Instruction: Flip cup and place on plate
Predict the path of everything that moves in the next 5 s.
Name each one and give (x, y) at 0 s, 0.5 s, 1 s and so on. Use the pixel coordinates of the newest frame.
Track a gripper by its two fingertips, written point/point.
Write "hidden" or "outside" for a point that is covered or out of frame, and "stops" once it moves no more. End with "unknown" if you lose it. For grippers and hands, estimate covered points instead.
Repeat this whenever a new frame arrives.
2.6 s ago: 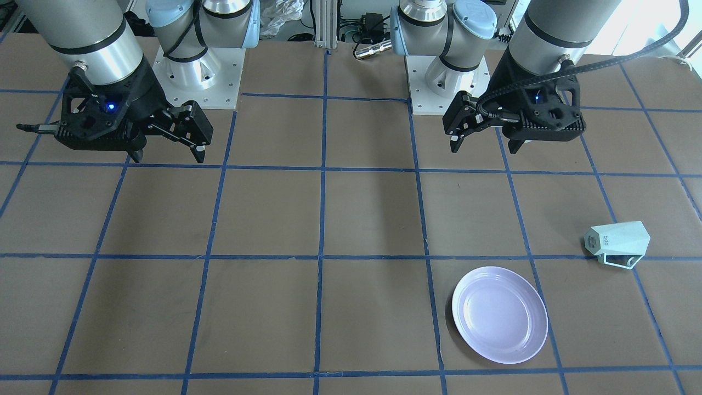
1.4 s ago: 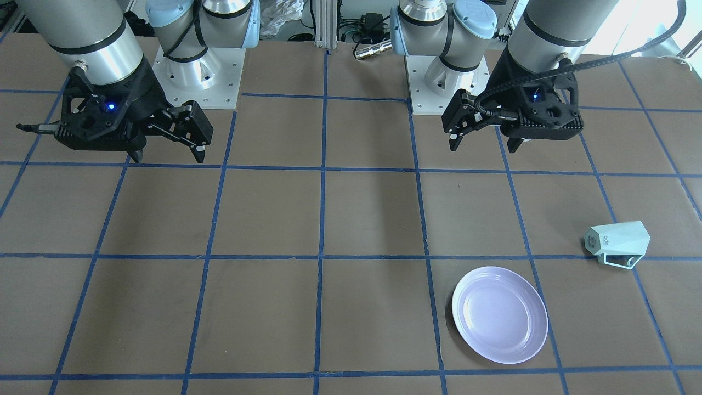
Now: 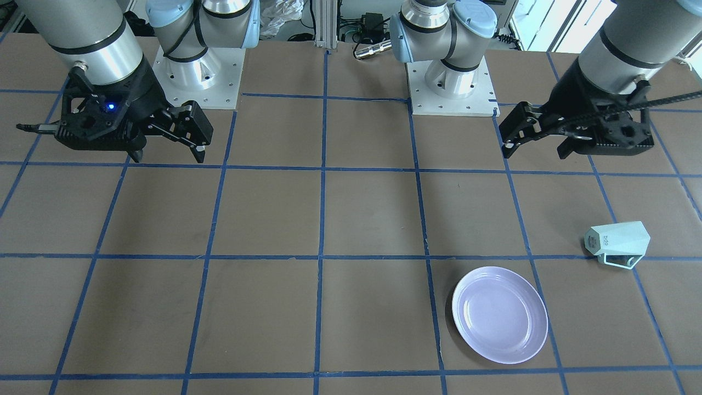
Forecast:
robot's left gripper: (556, 156)/(505, 155) (623, 178)/(576, 173) (668, 196)/(629, 189) (674, 207)/(643, 202) (664, 226)/(642, 220) (645, 236)/(629, 230) (641, 237)/(629, 230) (631, 239)/(625, 231) (625, 239)/(622, 234) (625, 234)/(625, 233) (632, 231)/(632, 231)

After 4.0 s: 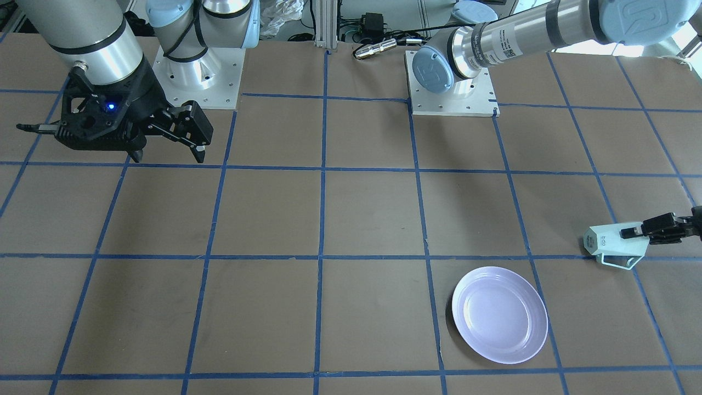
mint green faceted cup: (618, 240) (622, 239) (626, 237) (615, 240) (589, 247) (561, 262) (530, 292) (522, 299) (514, 305) (509, 304) (508, 304)
robot's left gripper: (625, 239)/(622, 233) (625, 235)/(624, 233) (632, 231)/(632, 231) (617, 222)/(617, 221) (585, 220)/(583, 219) (548, 249)/(546, 249) (516, 273)/(514, 273) (504, 289)/(502, 288) (499, 291)/(497, 290) (494, 291)/(492, 290) (504, 298)/(482, 288)

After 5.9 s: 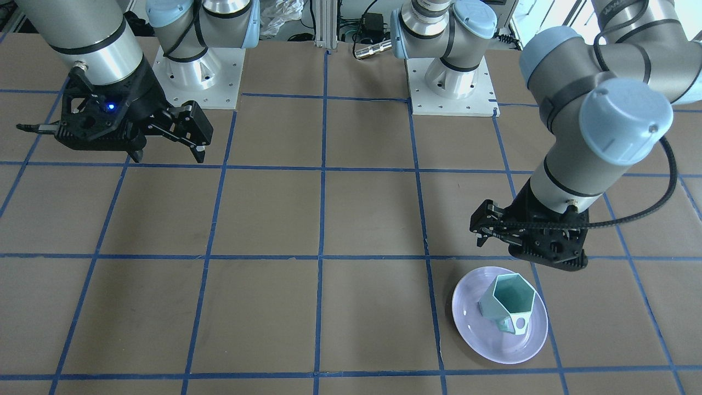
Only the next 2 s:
robot's left gripper: (533, 257)/(481, 244) (507, 192)/(452, 184) (499, 145)/(443, 137) (490, 129)/(437, 123) (491, 126)/(438, 120)

